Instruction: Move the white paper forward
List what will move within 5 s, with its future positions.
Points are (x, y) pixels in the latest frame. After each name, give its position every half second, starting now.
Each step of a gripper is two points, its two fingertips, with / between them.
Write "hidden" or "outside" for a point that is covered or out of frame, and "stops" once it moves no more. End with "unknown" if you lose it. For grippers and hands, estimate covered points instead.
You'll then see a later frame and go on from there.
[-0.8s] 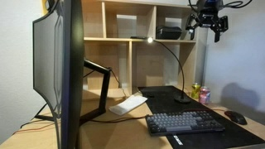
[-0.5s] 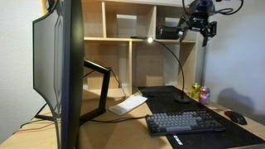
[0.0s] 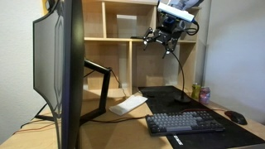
white paper: (128, 105) (128, 105) (128, 105) (128, 105) (128, 105) (128, 105) (128, 105) (127, 105) (125, 104) (124, 101) (124, 98)
gripper: (162, 58)/(146, 50) (159, 70)/(143, 62) (154, 91)/(142, 83) (150, 93)/(139, 84) (140, 102)/(131, 92) (141, 107)/(132, 97) (134, 108)/(126, 98) (131, 107)/(124, 97) (130, 108)/(125, 101) (129, 107)/(128, 105) (127, 99)/(127, 99)

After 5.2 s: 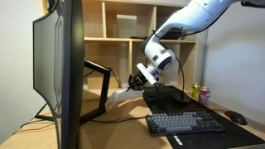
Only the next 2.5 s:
white paper: (124, 96) (128, 99) (117, 117) (118, 124) (119, 131) (119, 137)
gripper: (127, 91)/(127, 91) (136, 90)/(136, 90) (124, 104)/(124, 104) (114, 106)/(114, 106) (118, 130)/(118, 130) (134, 140)/(127, 137)

